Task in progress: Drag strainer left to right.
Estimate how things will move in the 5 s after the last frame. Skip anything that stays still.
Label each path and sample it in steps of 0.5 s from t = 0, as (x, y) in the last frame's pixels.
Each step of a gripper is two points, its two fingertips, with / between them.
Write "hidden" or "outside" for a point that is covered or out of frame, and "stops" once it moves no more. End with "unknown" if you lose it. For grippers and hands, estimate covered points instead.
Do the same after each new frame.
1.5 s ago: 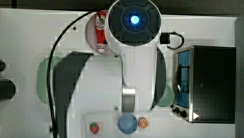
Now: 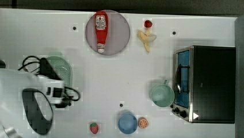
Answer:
green oval strainer: (55, 80) (55, 80) (55, 80) (61, 81) (63, 80) (69, 81) (86, 80) (105, 80) (123, 80) (126, 81) (127, 81)
gripper: (69, 97)/(56, 80) (47, 103)/(41, 85) (58, 100)/(56, 84) (73, 88)/(74, 72) (75, 87)/(75, 72) (82, 91)/(83, 76) (99, 87)/(100, 71) (120, 89)/(121, 74) (132, 90)/(133, 75) (137, 89)/(136, 74) (137, 84)/(129, 69)

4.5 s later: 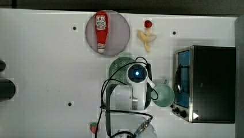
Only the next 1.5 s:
gripper: (137, 89)/(136, 73) (137, 84)/(130, 69) (143, 86)/(130, 67) (143, 102)/(126, 80)

